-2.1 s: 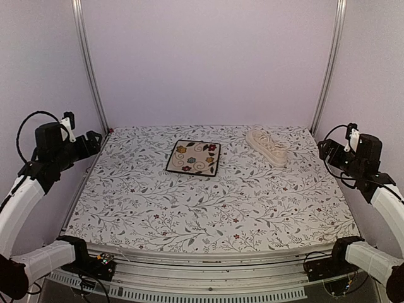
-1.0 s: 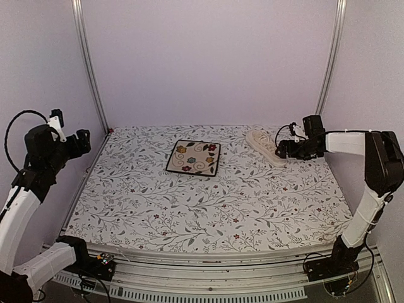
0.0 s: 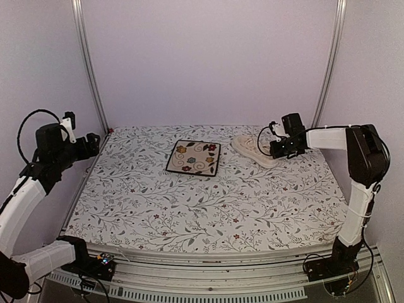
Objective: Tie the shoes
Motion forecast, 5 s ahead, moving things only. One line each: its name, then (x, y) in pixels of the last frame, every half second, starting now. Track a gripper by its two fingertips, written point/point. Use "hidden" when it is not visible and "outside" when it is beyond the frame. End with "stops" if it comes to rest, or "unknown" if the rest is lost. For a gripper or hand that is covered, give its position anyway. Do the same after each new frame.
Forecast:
cream lace-up sneaker: (255, 151) (247, 172) (240, 191) (238, 191) (232, 193) (232, 193) (232, 193) (233, 193) (233, 193) stops
robot's left gripper: (78, 143)/(99, 138) (80, 144)/(101, 139) (84, 145)/(105, 141) (87, 145)/(107, 141) (91, 146)/(111, 142) (163, 167)/(181, 166) (205, 199)/(222, 201) (224, 208)/(240, 213) (218, 192)/(239, 199) (216, 187)/(238, 193) (223, 195)/(228, 196)
robot's right gripper: (270, 151)/(271, 151) (258, 183)/(259, 183) (246, 201)/(265, 205) (237, 194)/(258, 195) (225, 201)/(247, 198) (270, 164)/(285, 169) (265, 158)/(277, 161) (264, 164)/(275, 166) (268, 162)/(270, 163) (279, 168)/(279, 168) (280, 169)/(280, 169)

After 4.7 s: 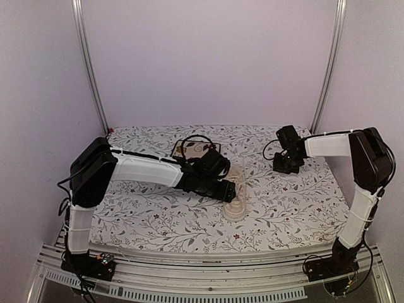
cream lace-up sneaker: (235, 193) (235, 198) (234, 218) stops
robot's left gripper: (217, 192)/(234, 196) (222, 201)/(223, 201) (216, 219)/(227, 222) (221, 180)/(243, 186) (241, 194)/(252, 200) (245, 202)/(252, 207) (250, 204)/(250, 204) (245, 198)/(245, 198) (243, 198)/(243, 198) (244, 200)/(244, 200) (245, 202)/(245, 202)
robot's right gripper: (281, 169)/(281, 169) (276, 169)/(276, 169) (269, 176)/(269, 176) (276, 181)/(276, 182) (282, 179)/(282, 179) (280, 181)/(280, 181) (280, 180)/(280, 181) (271, 154)/(272, 154) (253, 141)/(254, 141) (248, 137)/(248, 137) (248, 137)/(248, 137)

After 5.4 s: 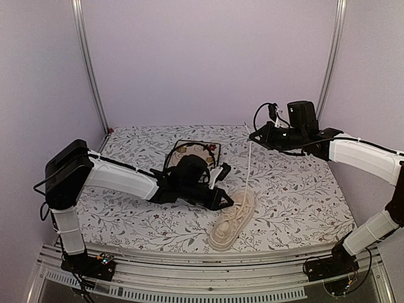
robot's left gripper: (232, 203)/(232, 203) (233, 190)/(242, 194) (234, 198)/(240, 201) (237, 201)/(241, 202) (241, 202)/(242, 202) (238, 206)/(238, 206) (240, 201)/(240, 201) (243, 199)/(245, 199) (246, 199)/(248, 199) (240, 201)/(240, 201) (238, 198)/(238, 198)
robot's right gripper: (250, 137)/(250, 137) (252, 146)/(253, 146) (253, 146)/(254, 146) (252, 144)/(252, 145) (249, 137)/(249, 137) (250, 136)/(250, 136) (258, 135)/(258, 135) (257, 136)/(257, 137) (255, 136)/(255, 136) (245, 141)/(245, 141) (230, 150)/(246, 157)

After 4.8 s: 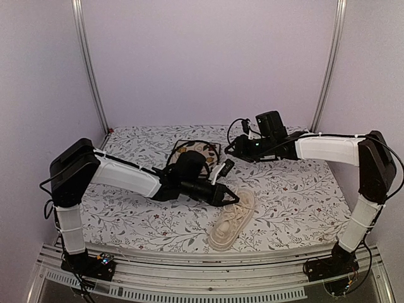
robot's right gripper: (226, 150)/(233, 154) (262, 164)/(274, 169) (246, 203)/(257, 199) (238, 207)/(245, 203) (261, 183)/(263, 183) (260, 191)/(265, 190) (254, 210)/(261, 211) (253, 211)/(258, 211) (250, 210)/(254, 210) (254, 210)/(254, 210) (240, 207)/(240, 207)

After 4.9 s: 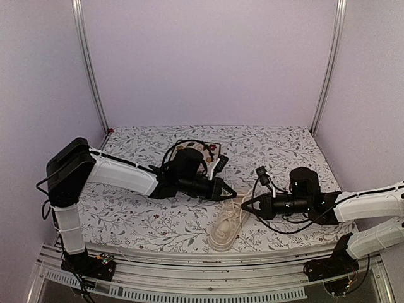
cream lace-up sneaker: (231, 218) (230, 218) (230, 218) (228, 216) (226, 213) stops
robot's left gripper: (234, 194)/(235, 194) (234, 193)/(234, 193) (234, 193)/(234, 193) (233, 191)/(233, 191) (234, 186)/(234, 186) (232, 188)/(234, 187) (214, 184)/(224, 185) (198, 193)/(207, 194) (204, 195)/(208, 197) (207, 196)/(212, 200) (213, 203)/(217, 208)
robot's right gripper: (242, 207)/(242, 207) (232, 200)/(232, 199) (226, 206)/(226, 205) (219, 201)/(219, 201) (220, 192)/(220, 192) (212, 197)/(212, 197) (212, 197)/(212, 197) (213, 195)/(213, 195) stops

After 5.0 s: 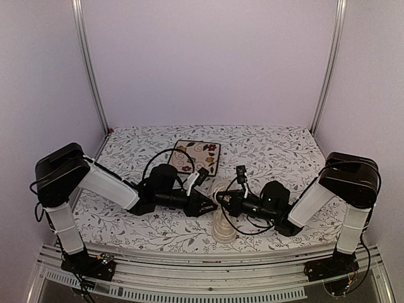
robot's left gripper: (213, 203)/(217, 208) (213, 199)/(217, 202) (216, 198)/(217, 200) (212, 195)/(212, 196) (194, 198)/(194, 198) (187, 200)/(188, 200) (187, 201)/(188, 201) (187, 200)/(187, 200) (186, 197)/(186, 197) (194, 182)/(194, 182) (198, 180)/(198, 180)
robot's right gripper: (214, 195)/(214, 194) (214, 195)/(214, 195) (215, 194)/(215, 193) (218, 198)/(220, 197) (236, 200)/(245, 197) (222, 172)/(236, 175) (217, 189)/(228, 193) (225, 184)/(225, 184) (235, 178)/(235, 178) (204, 206)/(205, 205) (196, 232)/(197, 230)

